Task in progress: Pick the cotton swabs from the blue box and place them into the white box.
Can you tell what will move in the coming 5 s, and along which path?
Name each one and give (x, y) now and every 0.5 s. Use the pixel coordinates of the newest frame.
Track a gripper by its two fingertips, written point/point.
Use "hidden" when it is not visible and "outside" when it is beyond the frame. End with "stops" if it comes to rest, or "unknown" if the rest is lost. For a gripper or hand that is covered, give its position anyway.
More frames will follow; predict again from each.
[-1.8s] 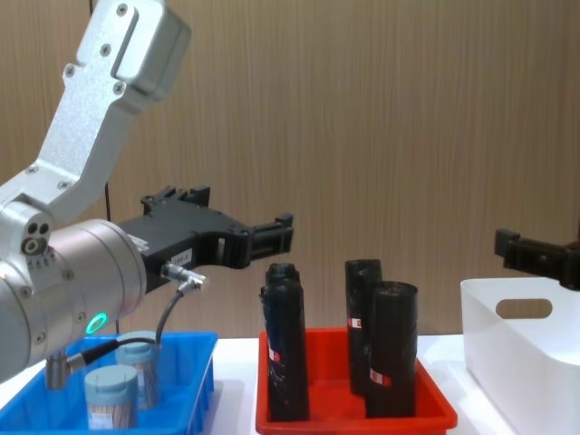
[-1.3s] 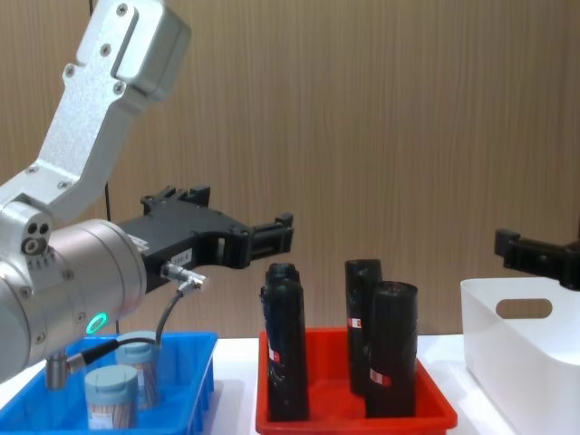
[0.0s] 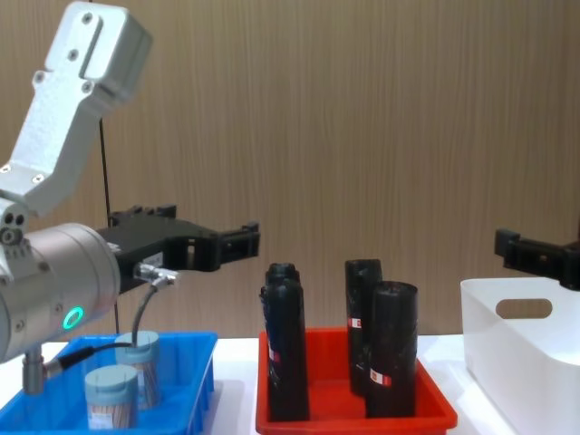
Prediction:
cotton swab jar with light blue lid: (111, 401) (111, 401) (111, 401) (111, 401) (111, 401) (111, 401) (111, 401) (113, 401) (123, 401) (121, 400) (138, 335)
left gripper: (254, 239)/(169, 219) (214, 246)/(127, 233) (178, 269)/(88, 262) (141, 314)/(53, 316) (127, 348)/(43, 350) (135, 357)/(56, 358) (144, 365)/(69, 365) (151, 374)/(85, 372) (152, 382)/(111, 379) (150, 381)/(111, 377) (166, 309)/(124, 306)

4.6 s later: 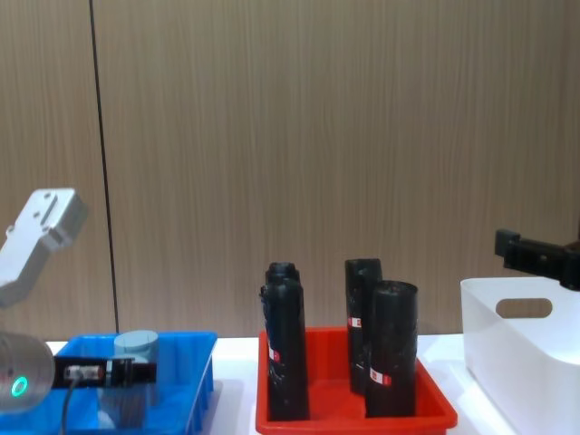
cotton swab jar with light blue lid: (123, 394) (142, 320) (194, 236) (258, 192) (319, 176) (371, 170) (421, 166) (439, 160) (427, 155) (404, 156) (384, 155)
left gripper: (152, 372)/(111, 369) (169, 294)/(127, 291) (217, 210)/(176, 208) (277, 161)/(239, 160) (335, 142)/(301, 142) (382, 130)/(353, 133) (425, 121)/(403, 126) (439, 112)/(420, 119) (428, 109)/(409, 116) (409, 112)/(386, 118) (394, 112)/(368, 117)

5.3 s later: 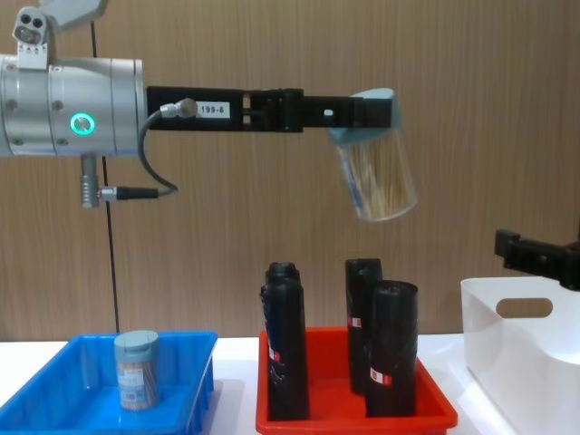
cotton swab jar with light blue lid: (372, 155) (364, 161) (361, 167) (365, 165) (369, 161) stops
left gripper: (385, 112)/(357, 117) (379, 117)/(349, 121) (379, 121)/(348, 126) (384, 119)/(352, 124) (388, 115)/(355, 121) stops
right gripper: (501, 243)/(578, 227) (501, 243)/(578, 227) (501, 243)/(578, 227) (501, 243)/(578, 227) (500, 241)/(578, 224) (496, 235)/(570, 213) (488, 218)/(548, 189) (468, 199)/(513, 171) (436, 188)/(475, 167) (409, 186)/(448, 167) (393, 186)/(435, 168)

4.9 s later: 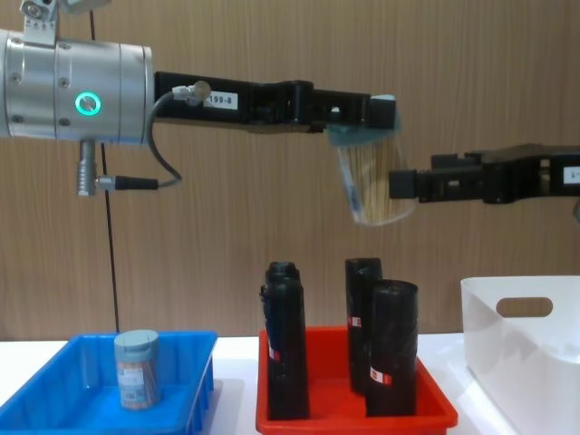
cotton swab jar with light blue lid: (370, 160) (370, 160) (370, 160) (370, 160) (368, 160) (365, 160) (364, 158) (363, 158) (385, 170) (432, 191) (486, 215)
left gripper: (389, 114)/(356, 120) (389, 114)/(356, 120) (389, 114)/(356, 120) (389, 114)/(356, 120) (389, 113)/(356, 119) (390, 112)/(356, 118) (392, 114)/(346, 121) (394, 113)/(340, 122) stops
right gripper: (395, 185)/(437, 167) (385, 191)/(428, 173) (367, 190)/(413, 173) (350, 189)/(398, 174) (340, 185)/(382, 173) (335, 179)/(367, 170) (333, 174)/(360, 167) (331, 173)/(359, 166) (353, 185)/(380, 179) (401, 205)/(428, 200) (456, 228)/(484, 222)

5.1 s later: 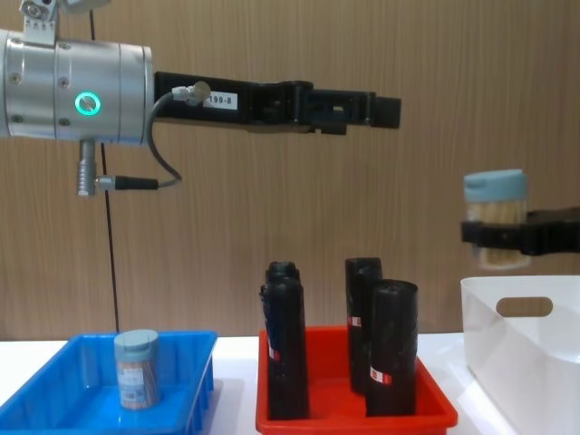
left gripper: (394, 113)/(340, 122) (394, 113)/(340, 122) (394, 113)/(340, 122) (394, 113)/(340, 122) (394, 113)/(340, 122) (394, 113)/(340, 122) (394, 113)/(340, 122) (393, 118)/(338, 125) (380, 156)/(313, 150) (360, 194)/(293, 179) (335, 216)/(264, 194)
right gripper: (467, 232)/(495, 227) (493, 266)/(520, 262) (519, 300)/(546, 297) (524, 301)/(575, 293) (526, 286)/(578, 279) (539, 237)/(578, 229) (554, 197)/(578, 187) (557, 184)/(578, 172) (536, 205)/(578, 191) (513, 230)/(578, 215) (505, 239)/(578, 223)

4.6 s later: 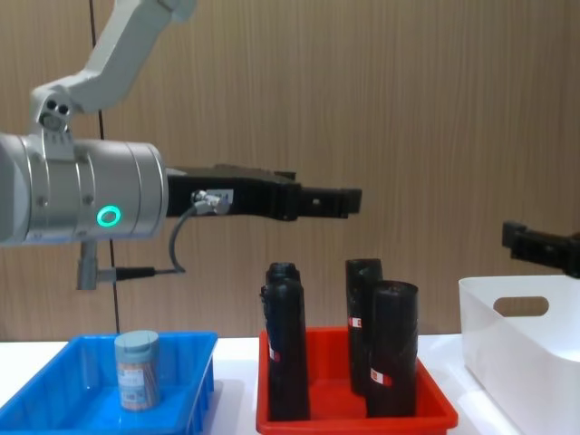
left gripper: (355, 201)/(289, 185) (330, 219)/(257, 196) (311, 230)/(233, 203) (301, 231)/(220, 203) (291, 232)/(207, 202) (286, 232)/(202, 202) stops
right gripper: (508, 235)/(578, 219) (504, 240)/(578, 224) (501, 243)/(578, 227) (502, 244)/(578, 227) (502, 244)/(578, 228) (492, 262)/(565, 248) (474, 292)/(541, 282) (459, 314)/(518, 306) (446, 325)/(498, 318) (430, 337)/(477, 327) (402, 339)/(449, 327)

